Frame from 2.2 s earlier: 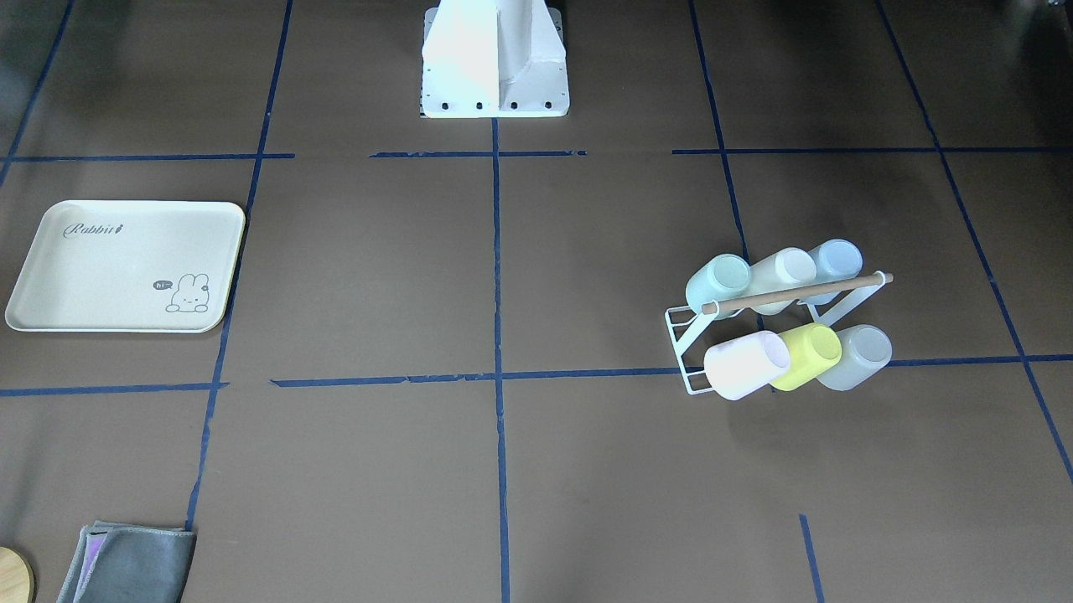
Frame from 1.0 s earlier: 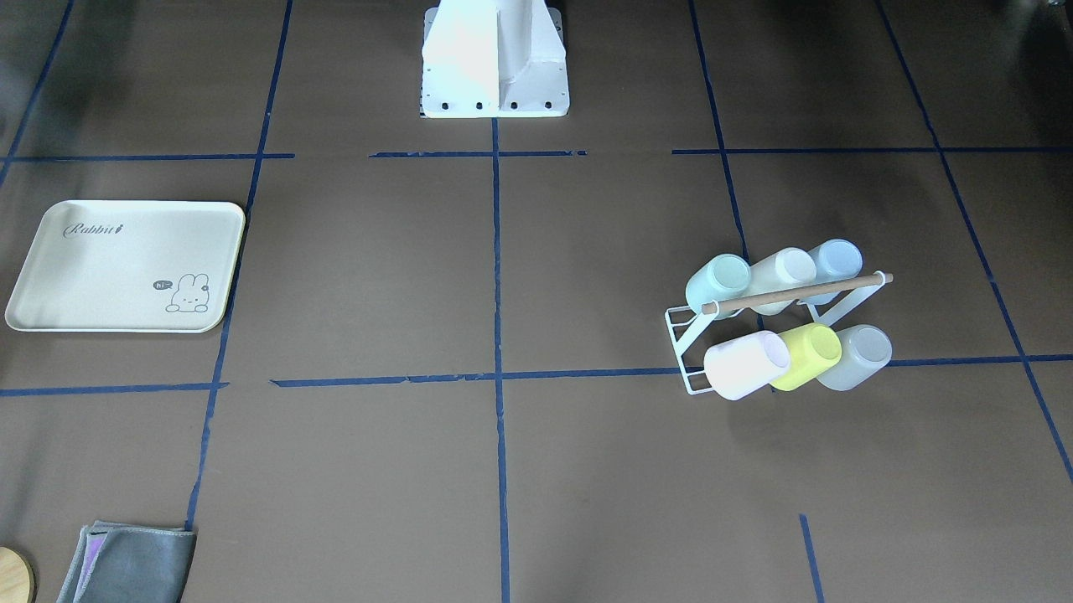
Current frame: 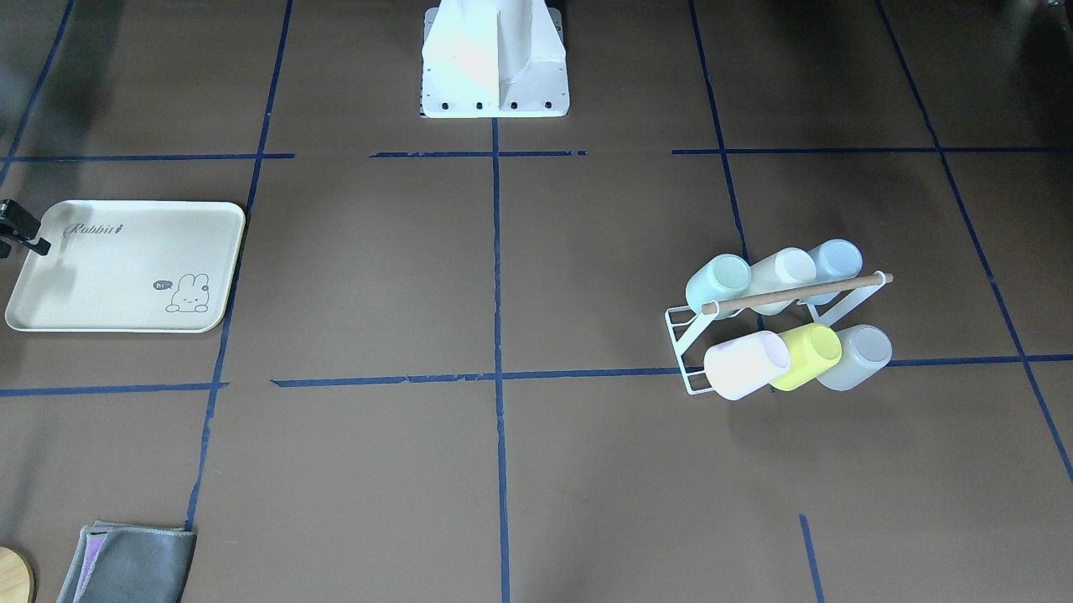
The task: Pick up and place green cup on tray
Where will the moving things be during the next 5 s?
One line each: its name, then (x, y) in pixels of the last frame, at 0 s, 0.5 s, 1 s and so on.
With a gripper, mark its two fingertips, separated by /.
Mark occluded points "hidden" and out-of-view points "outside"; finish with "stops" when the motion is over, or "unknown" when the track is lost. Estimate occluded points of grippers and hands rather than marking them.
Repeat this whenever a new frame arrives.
white rabbit tray: (127, 265) (127, 265) (127, 264) (129, 263) (146, 262) (197, 268) (307, 282) (384, 278) (453, 269) (501, 263) (499, 264)
robot's right gripper: (48, 254)/(11, 257) (51, 254)/(20, 257) (48, 255)/(28, 257) (40, 256)/(37, 256) (52, 253)/(49, 253) (98, 263)/(96, 263) (230, 281)/(228, 281) (364, 270)/(362, 270) (410, 253)/(408, 253) stops

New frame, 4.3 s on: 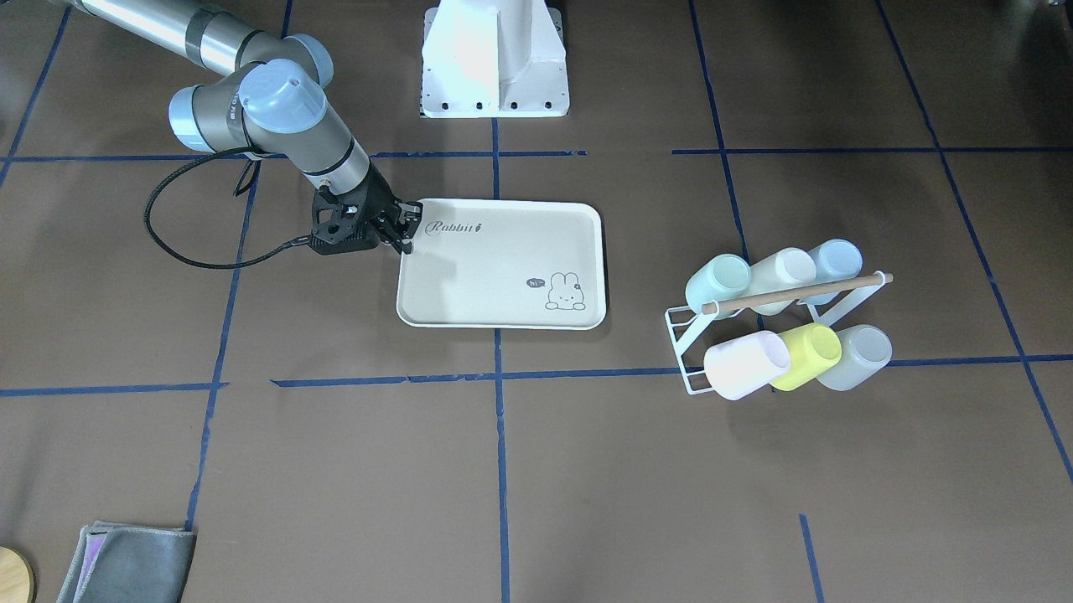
robot's left gripper: outside outside outside outside outside outside outside outside outside/(1035, 242) (947, 286)/(867, 233) (804, 277)/(759, 227)
robot's right gripper: (410, 250)/(408, 251) (407, 250)/(405, 250) (409, 253)/(387, 256) (352, 260)/(290, 267) (166, 283)/(86, 301) outside outside outside stops

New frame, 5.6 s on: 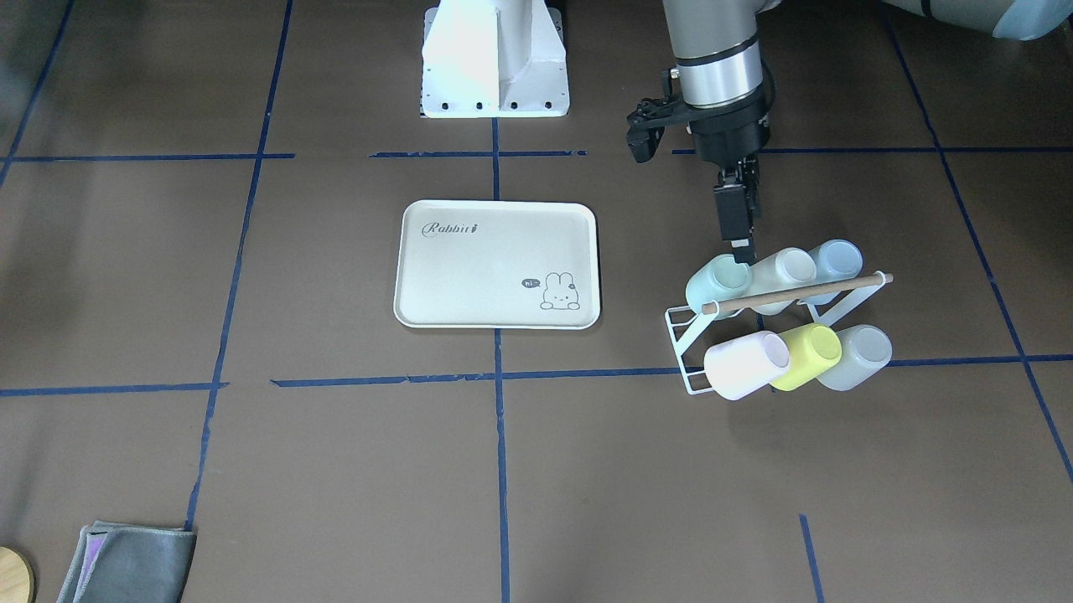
robot's left gripper: (749, 262)/(753, 221) (740, 250)/(767, 211) (722, 246)/(755, 207) (707, 255)/(741, 215) (707, 271)/(741, 230) (705, 287)/(740, 246) (700, 303)/(735, 263) (699, 310)/(733, 271) (697, 318)/(731, 279) (700, 319)/(730, 283) (705, 317)/(728, 290)

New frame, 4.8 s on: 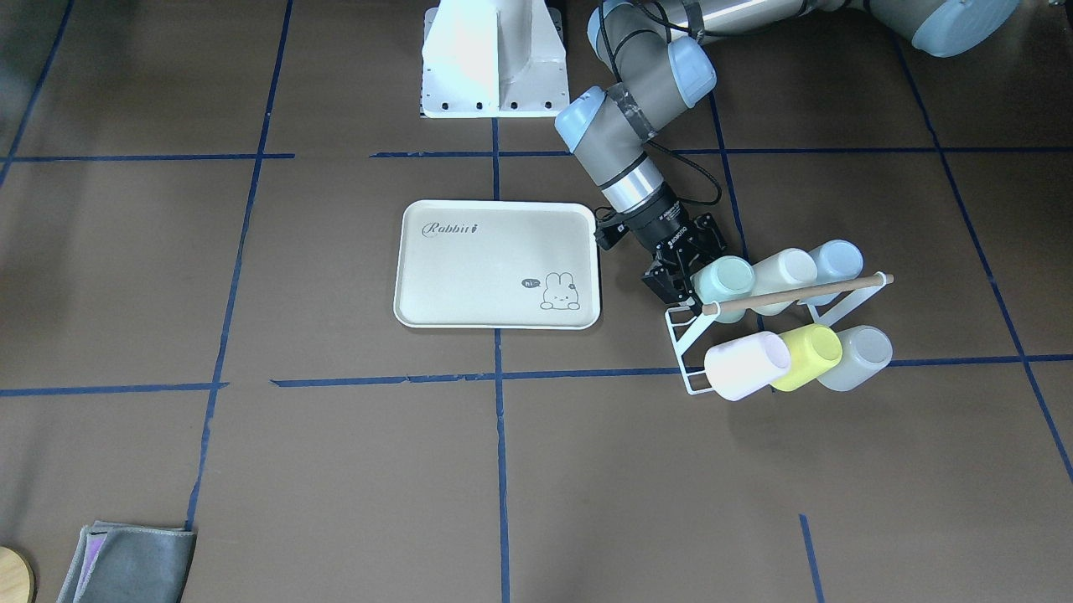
pale green cup: (721, 288) (725, 283) (729, 278) (738, 261) (753, 232) (722, 218) (679, 208) (635, 206) (590, 227) (544, 248) (507, 265)
robot's left gripper: (706, 317)/(728, 291) (707, 316)/(730, 289) (710, 309)/(733, 283) (714, 294)/(738, 267) (725, 268)/(751, 243) (728, 233)/(738, 211) (683, 224)/(663, 207) (619, 220)/(581, 202) (552, 246)/(512, 220) (526, 272)/(491, 240) (509, 289)/(475, 257)

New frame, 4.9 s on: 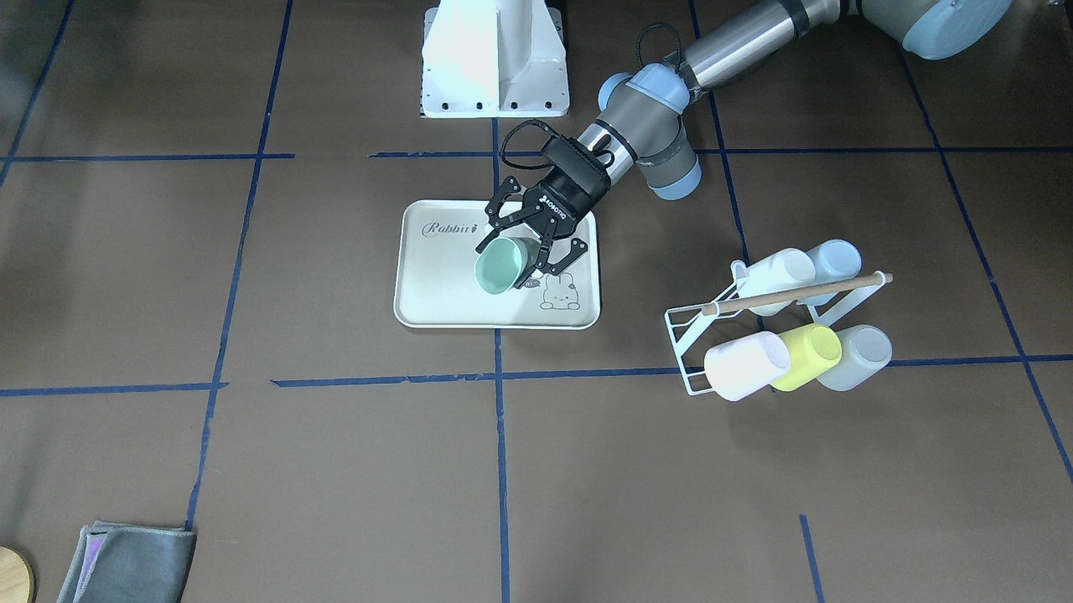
robot's left gripper: (509, 287)/(475, 255) (508, 287)/(474, 255) (516, 289)/(482, 256) (517, 288)/(481, 254) (519, 288)/(482, 254) (519, 288)/(482, 252) (520, 288)/(481, 251) (521, 286)/(478, 245) (521, 276)/(476, 227) (582, 273)/(530, 220) (684, 296)/(620, 248)

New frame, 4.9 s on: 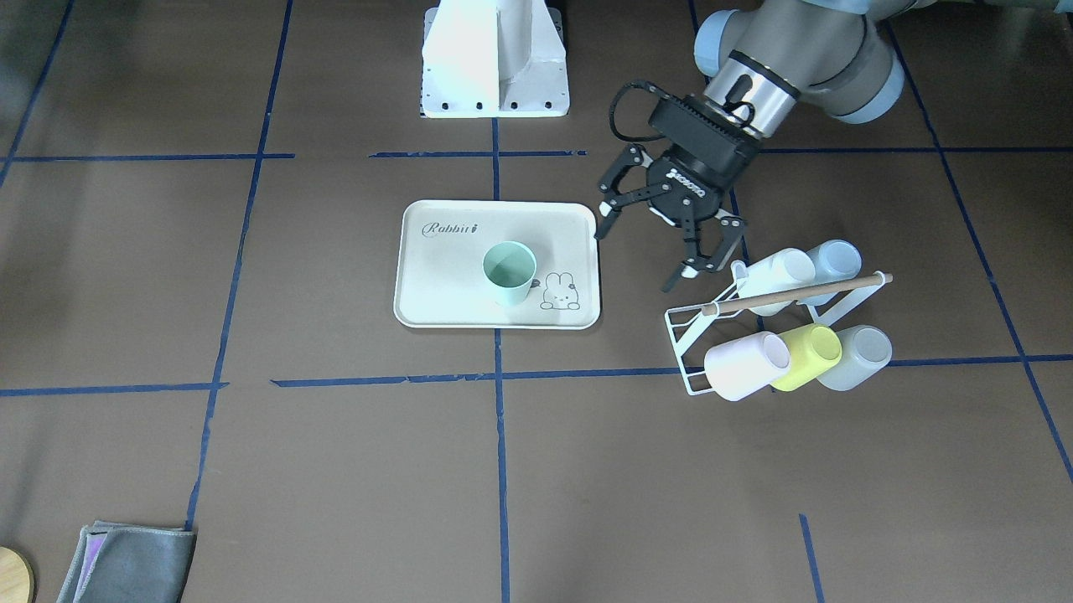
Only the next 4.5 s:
robot's left gripper: (660, 290)/(598, 242) (837, 329)/(760, 281) (1062, 342)/(959, 301) outside outside outside outside stops

